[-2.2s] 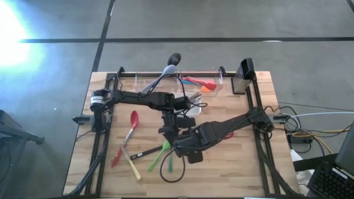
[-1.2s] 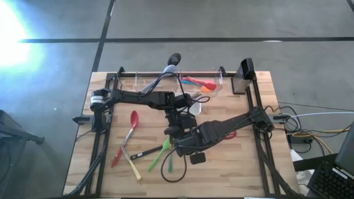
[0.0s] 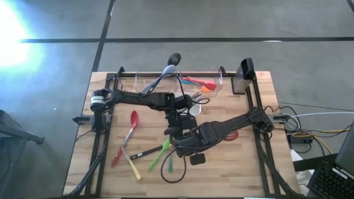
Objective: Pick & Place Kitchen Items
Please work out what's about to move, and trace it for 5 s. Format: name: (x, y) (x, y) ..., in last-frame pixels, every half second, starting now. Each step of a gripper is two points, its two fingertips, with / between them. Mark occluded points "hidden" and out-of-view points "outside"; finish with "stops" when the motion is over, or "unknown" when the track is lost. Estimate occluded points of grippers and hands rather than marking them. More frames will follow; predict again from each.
red slotted spoon: (206, 137) (208, 138) (206, 138) (196, 115) (176, 84) (165, 74) (161, 73) (159, 73) (164, 79) (166, 81) (166, 81)
robot's left gripper: (182, 143)/(182, 144) (182, 143)/(182, 143) (180, 141)/(180, 142) (173, 122)/(172, 122) (156, 91)/(156, 91) (149, 86)/(149, 87) (142, 86)/(143, 86) (141, 86)/(142, 87) (139, 83)/(143, 87) (149, 85)/(150, 88) (146, 101)/(147, 106)
robot's right gripper: (188, 143)/(187, 140) (187, 146)/(186, 137) (194, 145)/(194, 136) (209, 145)/(211, 136) (211, 148)/(214, 140) (210, 143)/(212, 135) (211, 142)/(214, 135) (211, 141)/(215, 133) (211, 140)/(215, 133) (209, 137)/(212, 129) (185, 150)/(188, 142)

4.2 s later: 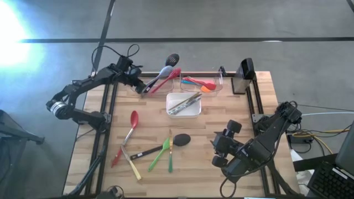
robot's left gripper: (143, 82)/(146, 86) (148, 91)/(149, 95) (146, 107)/(145, 112) (149, 114)/(149, 119) (157, 137)/(153, 143) (169, 148)/(164, 153) (173, 153)/(168, 156) (173, 151)/(168, 153) (172, 152)/(166, 154) (172, 151)/(169, 152) (176, 151)/(175, 152)
robot's right gripper: (211, 140)/(214, 133) (203, 134)/(207, 127) (182, 150)/(186, 144) (176, 159)/(179, 153) (194, 144)/(198, 139) (214, 137)/(218, 132) stops

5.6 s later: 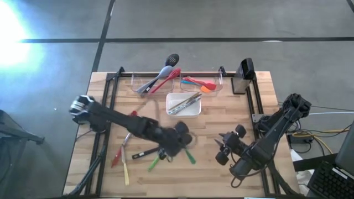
green-handled gold knife: (182, 146) (171, 117) (175, 106) (174, 119) (171, 132) stops
robot's left gripper: (185, 146)/(184, 147) (177, 118)/(177, 120) (179, 104)/(179, 106) (179, 126)/(178, 127) (175, 135)/(174, 136) (174, 136)/(173, 137) (174, 136)/(172, 137) (173, 137)/(172, 138) (173, 137)/(172, 138) (173, 138)/(171, 139) (175, 138)/(169, 140)
robot's right gripper: (215, 139)/(219, 134) (211, 140)/(215, 135) (207, 136)/(211, 130) (194, 138)/(196, 132) (184, 141)/(185, 134) (178, 140)/(179, 133) (174, 140)/(174, 133) (174, 139)/(174, 138) (173, 140)/(173, 137) (173, 140)/(173, 140) (174, 142)/(174, 141)

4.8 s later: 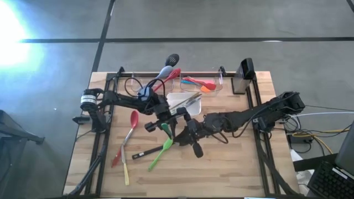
green-handled gold knife: (169, 133) (170, 134) (185, 114) (188, 103) stops
robot's left gripper: (173, 139)/(171, 139) (175, 135)/(166, 137) (173, 117)/(167, 121) (169, 122)/(164, 126) (166, 129)/(161, 134) (166, 130)/(161, 134) (166, 130)/(161, 134) (166, 130)/(161, 134) (166, 130)/(161, 134) (165, 131)/(160, 136) (161, 141)/(156, 145)
robot's right gripper: (174, 141)/(174, 140) (175, 141)/(175, 140) (196, 124)/(196, 123) (204, 104)/(204, 104) (194, 100)/(194, 100) (189, 109)/(189, 108) (187, 107)/(188, 107) (190, 103)/(190, 103) (191, 102)/(191, 99) (189, 109)/(190, 104) (201, 129)/(202, 125)

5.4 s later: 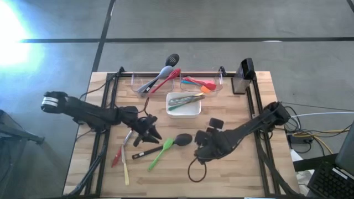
green silicone spatula: (160, 154) (160, 154) (160, 154) (160, 154) (160, 154) (160, 154) (161, 154) (162, 154) (162, 153) (167, 145) (172, 135)
robot's left gripper: (162, 139)/(159, 143) (154, 141)/(153, 145) (153, 135)/(150, 139) (153, 134)/(151, 138) (158, 141)/(159, 145) (160, 148)/(162, 151) (160, 151)/(162, 154) (161, 152)/(164, 155) (163, 152)/(164, 153) (172, 144)/(172, 145) (175, 134)/(175, 135)
robot's right gripper: (205, 136)/(206, 132) (180, 149)/(180, 145) (172, 149)/(171, 145) (174, 148)/(173, 139) (194, 137)/(196, 129) (203, 137)/(205, 129) (203, 137)/(205, 129) (202, 138)/(204, 129) (202, 138)/(204, 129) (201, 137)/(203, 129) (194, 144)/(194, 136)

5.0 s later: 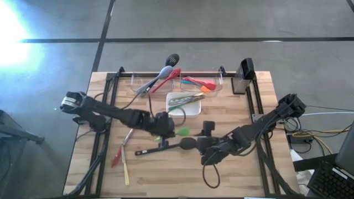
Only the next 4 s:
green silicone spatula: (172, 135) (175, 133) (173, 137) (173, 136) (185, 130) (195, 107) (205, 81) (205, 76) (202, 77)
robot's left gripper: (175, 134)/(175, 135) (178, 134)/(178, 134) (177, 136)/(177, 136) (177, 136)/(177, 136) (178, 133)/(177, 138) (174, 125)/(174, 131) stops
robot's right gripper: (194, 144)/(194, 136) (187, 137)/(186, 130) (182, 133)/(180, 127) (184, 130)/(184, 130) (194, 127)/(194, 126) (220, 112)/(220, 112) (214, 86)/(215, 86) (208, 80)/(208, 80) (207, 82)/(207, 82)

